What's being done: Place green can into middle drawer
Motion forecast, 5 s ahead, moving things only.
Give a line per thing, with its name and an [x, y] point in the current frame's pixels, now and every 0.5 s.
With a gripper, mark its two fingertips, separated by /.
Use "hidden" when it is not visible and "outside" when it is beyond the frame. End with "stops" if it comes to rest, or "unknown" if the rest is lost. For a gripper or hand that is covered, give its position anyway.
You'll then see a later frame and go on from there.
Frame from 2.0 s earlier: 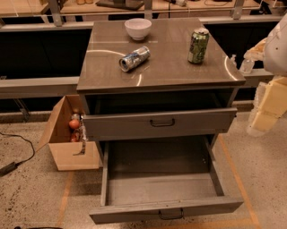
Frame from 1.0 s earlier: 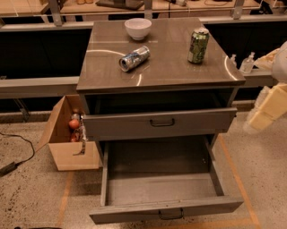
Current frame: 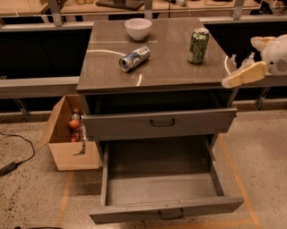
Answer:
green can: [198, 46] [198, 46] [198, 46] [198, 46] [198, 46] [198, 46] [198, 46] [198, 46] [200, 44] [204, 41] [203, 40]
robot gripper: [224, 84]/[252, 40] [218, 77]/[246, 40] [210, 75]/[238, 40] [202, 72]/[233, 41] [195, 69]/[228, 42] [189, 65]/[223, 42] [186, 60]/[221, 39] [186, 53]/[211, 39] [191, 47]/[208, 37] [196, 42]/[211, 34] [196, 41]/[210, 32]

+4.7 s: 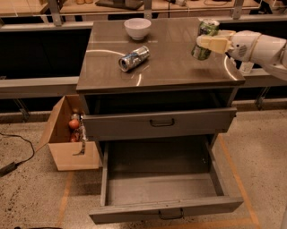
green can: [205, 40] [202, 40] [196, 44] [187, 56] [180, 70] [175, 85] [170, 101] [168, 124] [163, 147] [161, 151] [159, 156]
robot gripper: [198, 40]/[213, 32] [195, 41]/[209, 33] [190, 45]/[204, 37] [181, 57]/[195, 49] [175, 71]/[188, 62] [170, 88]/[182, 76] [165, 104]/[176, 90] [161, 130]/[173, 112] [157, 154]/[168, 135] [155, 158]/[165, 139] [153, 163]/[163, 143]

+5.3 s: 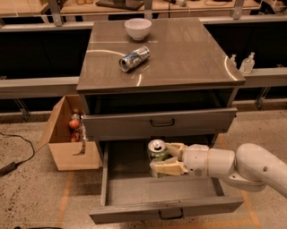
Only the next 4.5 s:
green can: [158, 158] [157, 157] [151, 159] [147, 162] [144, 166] [141, 170] [139, 173] [137, 174] [135, 174] [139, 175]
robot gripper: [151, 165]/[161, 146] [151, 165]/[160, 146] [147, 167]/[152, 147] [143, 170]/[146, 151] [141, 174]/[143, 155] [138, 178]/[141, 159] [137, 181]/[139, 162] [134, 182]/[137, 163] [133, 181]/[135, 162] [133, 186]/[136, 157]

